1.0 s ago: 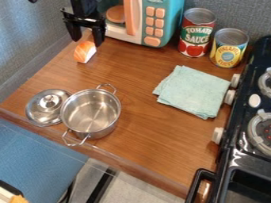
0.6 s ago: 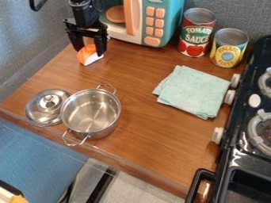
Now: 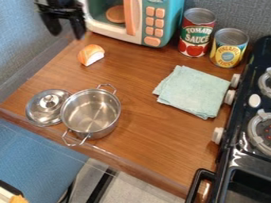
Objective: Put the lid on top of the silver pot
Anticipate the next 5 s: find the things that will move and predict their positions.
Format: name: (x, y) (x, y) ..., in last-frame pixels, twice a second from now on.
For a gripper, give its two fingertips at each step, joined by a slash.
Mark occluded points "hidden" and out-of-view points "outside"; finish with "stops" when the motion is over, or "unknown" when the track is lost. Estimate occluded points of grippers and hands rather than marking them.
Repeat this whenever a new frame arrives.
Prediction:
silver pot lid: (50, 107) (50, 107) (50, 107) (50, 107) (50, 107) (50, 107) (50, 108) (50, 108) (50, 109) (49, 107) (49, 98)
silver pot with handles: (91, 114) (91, 114) (91, 114) (91, 114) (91, 114) (91, 114) (92, 114) (92, 115) (92, 115) (93, 115) (96, 116)
black robot gripper: (55, 34)/(80, 39) (30, 70)/(54, 76) (27, 88)/(51, 95) (32, 95)/(54, 102) (47, 97)/(58, 101) (51, 98)/(58, 101) (42, 96)/(60, 105) (39, 97)/(59, 106) (42, 101)/(55, 107) (43, 100)/(53, 105) (41, 91)/(52, 96)

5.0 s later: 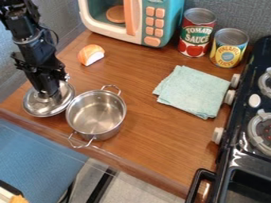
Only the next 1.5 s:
silver pot lid: (49, 98) (59, 94) (81, 97) (93, 110)
black robot gripper: (41, 91)/(52, 96) (51, 85)/(62, 89) (73, 89)/(84, 93) (86, 101)/(97, 106)

